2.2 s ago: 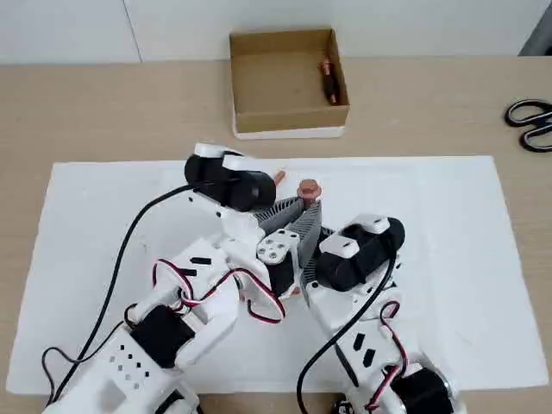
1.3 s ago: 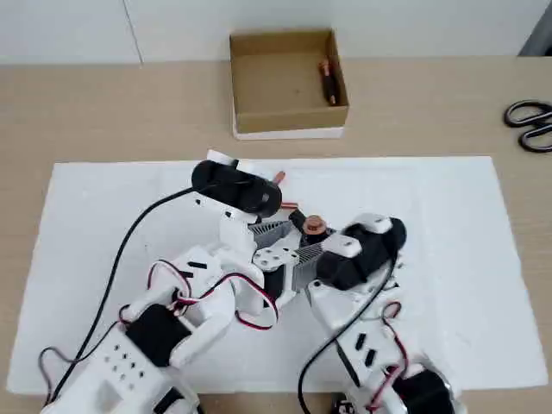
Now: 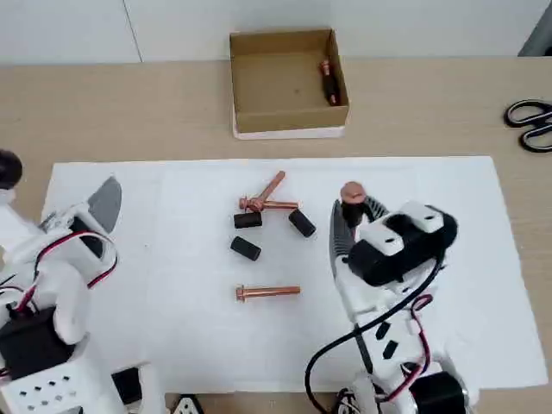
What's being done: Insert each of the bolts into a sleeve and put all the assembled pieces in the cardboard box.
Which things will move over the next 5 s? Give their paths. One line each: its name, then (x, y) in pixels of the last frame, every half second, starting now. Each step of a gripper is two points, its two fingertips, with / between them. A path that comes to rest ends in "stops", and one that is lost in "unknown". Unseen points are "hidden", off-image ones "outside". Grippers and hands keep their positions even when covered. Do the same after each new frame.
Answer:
copper bolt: (352, 207) (342, 42) hidden hidden hidden (317, 86) stops
black sleeve: (352, 213) hidden hidden hidden hidden (319, 97) stops
left gripper: (57, 211)/(113, 177) (52, 226)/(103, 193) (57, 235)/(109, 221) stops
right gripper: (337, 202)/(367, 198) (326, 47)/(354, 41) (310, 66)/(326, 66) (300, 71)/(326, 72) (303, 43)/(333, 43) (325, 41)/(356, 39) (372, 72)/(404, 72) (420, 107)/(458, 111) (348, 180)/(380, 177) (298, 225)/(326, 212) (291, 226)/(314, 213)

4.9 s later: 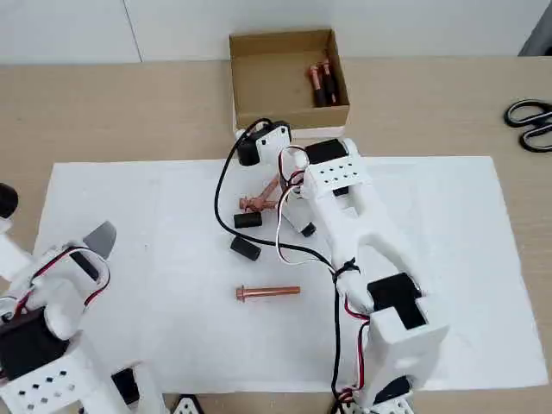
black sleeve: (302, 223) (299, 223) (305, 220) (326, 206) (344, 200) (344, 210) (341, 212) (339, 212) (336, 212) hidden hidden
left gripper: (57, 235)/(109, 221) (60, 236)/(112, 225) (60, 237)/(113, 226) (60, 237)/(113, 227) (60, 237)/(113, 227) (60, 237)/(113, 227) (60, 237)/(113, 227) (60, 237)/(113, 227) (60, 237)/(113, 227) (74, 228)/(127, 218) (97, 214)/(151, 204)
right gripper: (292, 226)/(316, 212) (291, 228)/(307, 216) (297, 224)/(313, 214) (317, 208)/(334, 201) (336, 200)/(353, 196) (336, 209)/(353, 207) (332, 211)/(349, 209) (330, 211)/(347, 209) (328, 211)/(345, 209) (350, 200)/(368, 198) (389, 180)/(409, 179)

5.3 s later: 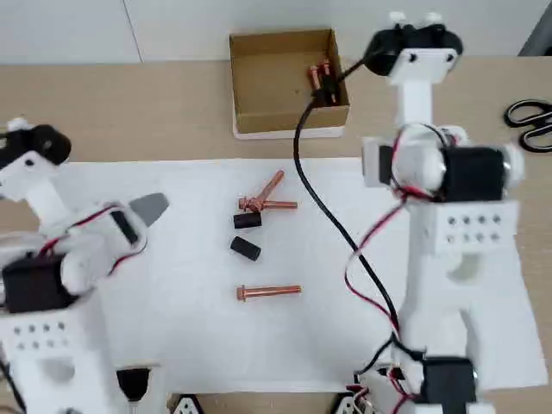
copper bolt: (268, 292) (268, 292) (268, 292) (268, 292) (268, 292) hidden hidden hidden hidden hidden (258, 305)
left gripper: (110, 205)/(165, 195) (164, 227)/(213, 227) (218, 248)/(262, 259) (240, 263)/(279, 277) (241, 273)/(275, 285) (244, 275)/(285, 284) (248, 275)/(298, 280) (251, 275)/(311, 277) (249, 279)/(296, 279) (245, 284)/(274, 282) (241, 289)/(253, 285)
right gripper: (412, 168)/(433, 168) (426, 177)/(446, 178) (439, 186)/(460, 188) (442, 192)/(463, 195) (439, 196)/(460, 198) stops

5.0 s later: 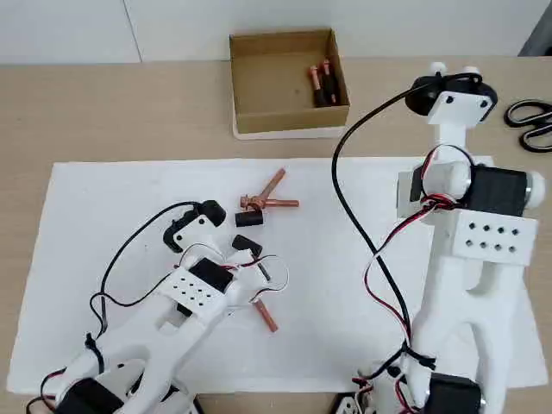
black sleeve: hidden hidden hidden hidden hidden hidden hidden hidden hidden (408, 203) (393, 220)
copper bolt: (258, 305) (238, 287) (203, 281) (190, 268) (195, 256) (196, 256) (199, 257) (201, 252) (191, 232) (189, 209) (204, 180)
left gripper: (241, 289)/(253, 285) (225, 270)/(237, 266) (196, 261)/(208, 260) (188, 249)/(200, 250) (194, 237)/(206, 240) (195, 237)/(207, 239) (197, 237)/(209, 240) (201, 232)/(213, 235) (190, 209)/(203, 213) (185, 185)/(199, 188) (196, 162)/(212, 163)
right gripper: (438, 197)/(459, 199) (438, 197)/(459, 199) (436, 198)/(456, 200) (433, 197)/(454, 200) (433, 197)/(454, 199) (433, 196)/(454, 198) (434, 195)/(455, 197) (432, 190)/(453, 192) (416, 181)/(441, 180) (394, 201)/(422, 198) (379, 216)/(406, 212)

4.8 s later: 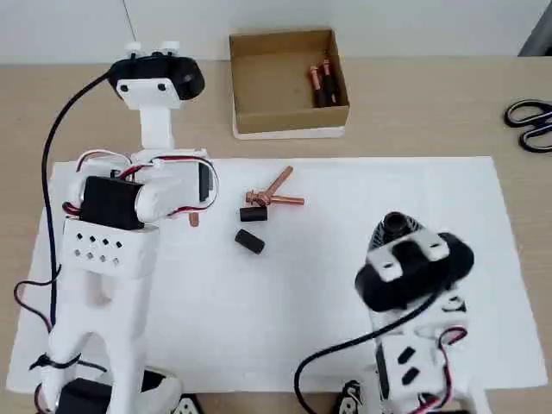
black sleeve: (395, 226) (389, 210) (328, 219) (315, 226) stops
copper bolt: (192, 194) (221, 158) (231, 124) (269, 129) (298, 155) (292, 177) (292, 176) (290, 172) (284, 161) (294, 168) (300, 174)
left gripper: (185, 171)/(200, 173) (212, 149)/(229, 149) (219, 114)/(245, 116) (258, 118)/(282, 118) (289, 147)/(312, 144) (281, 168)/(305, 168) (281, 166)/(306, 167) (279, 161)/(304, 162) (272, 150)/(298, 151) (283, 156)/(309, 158) (289, 162)/(315, 164)
right gripper: (382, 223)/(409, 218) (374, 205)/(402, 204) (313, 217)/(340, 210) (301, 224)/(327, 216) stops

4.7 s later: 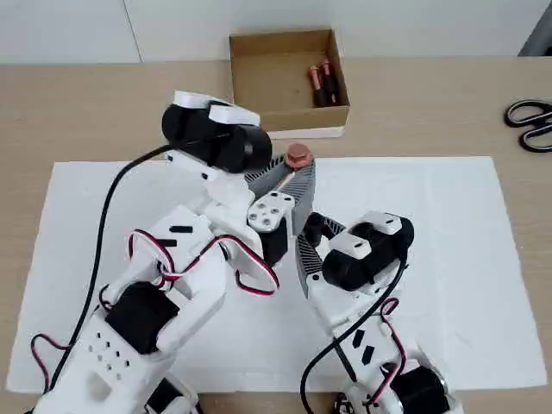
copper bolt: (298, 171) (302, 176) (304, 179) (304, 179) (305, 178) (307, 179) (311, 186) (312, 197) (312, 209) (314, 219) (316, 224)
left gripper: (287, 159)/(313, 160) (290, 165)/(316, 166) (292, 168)/(317, 170) (292, 167)/(318, 169) (294, 166)/(319, 168) (295, 167)/(321, 169) (299, 176)/(324, 178) (302, 191)/(325, 192) (301, 205)/(324, 206) (298, 213)/(327, 224) (247, 189)/(296, 211)

